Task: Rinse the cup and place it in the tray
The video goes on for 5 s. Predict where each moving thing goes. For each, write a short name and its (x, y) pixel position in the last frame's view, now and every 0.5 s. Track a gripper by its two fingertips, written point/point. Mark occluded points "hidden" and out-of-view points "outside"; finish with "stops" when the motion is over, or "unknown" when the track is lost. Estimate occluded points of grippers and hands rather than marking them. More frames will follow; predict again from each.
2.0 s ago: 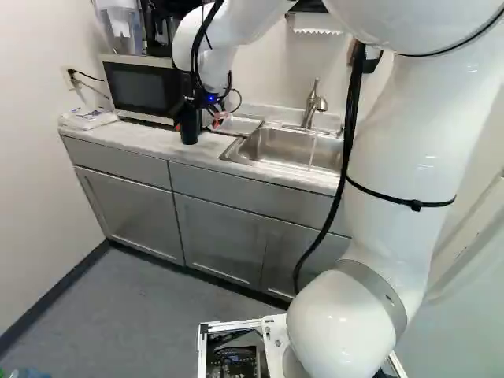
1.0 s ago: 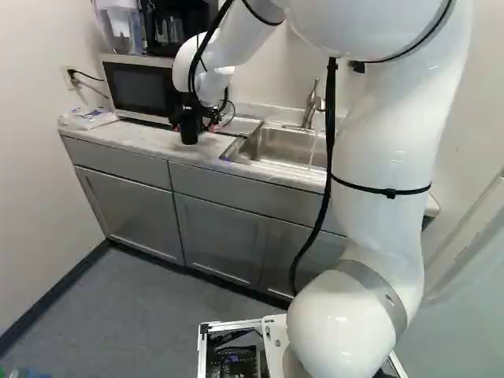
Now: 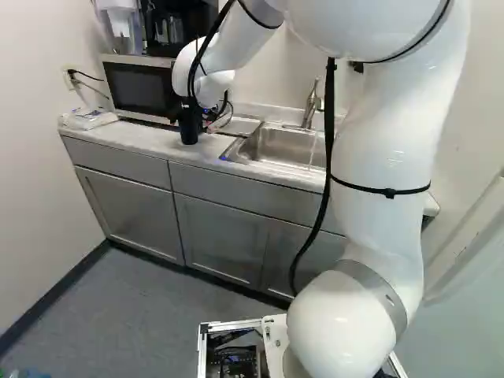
dark cup: (189, 126) (189, 126) (189, 126) (189, 126) (189, 126) (189, 126) (189, 126) (189, 126) (189, 126) (189, 126) (198, 120)
robot gripper: (172, 113)/(205, 116) (172, 119)/(204, 121) (171, 123)/(204, 125) (171, 122)/(205, 125) (170, 121)/(205, 124) (171, 120)/(205, 124) (172, 120)/(206, 124) (172, 120)/(206, 124) (175, 120)/(204, 124) (180, 121)/(199, 124) (188, 115)/(208, 117)

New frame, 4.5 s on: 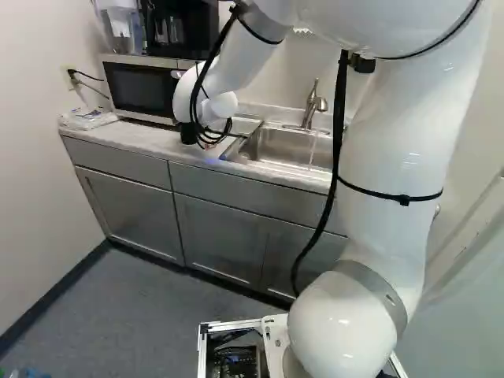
dark cup: (189, 126) (198, 120) (206, 114) (217, 110) (228, 108) (240, 106) (252, 106) (263, 108) (274, 114) (280, 118) (283, 120)
robot gripper: (180, 121)/(199, 124) (188, 115)/(208, 117) (197, 108)/(216, 111) (207, 104)/(227, 107) (219, 103)/(239, 105) (231, 101)/(250, 103) (243, 101)/(262, 103) (254, 103)/(273, 106) (264, 108)/(284, 111) (271, 111)/(290, 114) (274, 113)/(294, 116)

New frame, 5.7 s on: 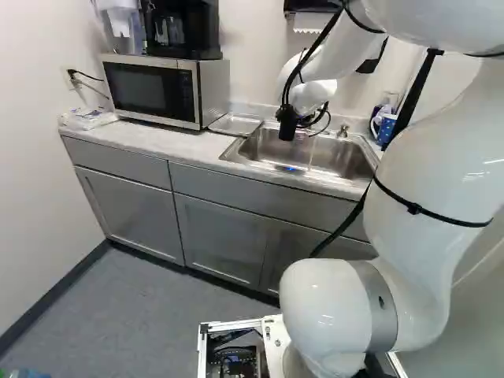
dark cup: (288, 124) (288, 125) (290, 125) (291, 126) (290, 131) (290, 139) (291, 143) (296, 144) (307, 146) (310, 147) (311, 147)
robot gripper: (279, 116)/(298, 119) (279, 117)/(298, 121) (280, 118)/(300, 121) (281, 119)/(301, 122) (281, 125)/(301, 128) (280, 133)/(300, 136) (281, 136)/(301, 139) (286, 137)/(305, 140) (297, 139)/(317, 142) (301, 140)/(321, 143) (302, 140)/(321, 143)

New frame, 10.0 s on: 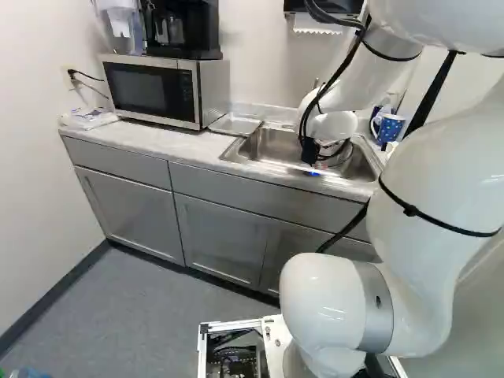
dark cup: (311, 147) (305, 146) (294, 142) (287, 132) (287, 126) (287, 124) (287, 124) (287, 123) (287, 121) stops
robot gripper: (302, 140)/(321, 143) (295, 139)/(315, 142) (284, 135)/(304, 138) (278, 126)/(298, 129) (278, 120)/(298, 123) (278, 118)/(298, 122) (280, 116)/(298, 124) (283, 113)/(298, 125) (287, 111)/(295, 128) (290, 111)/(293, 128) (292, 110)/(291, 128)

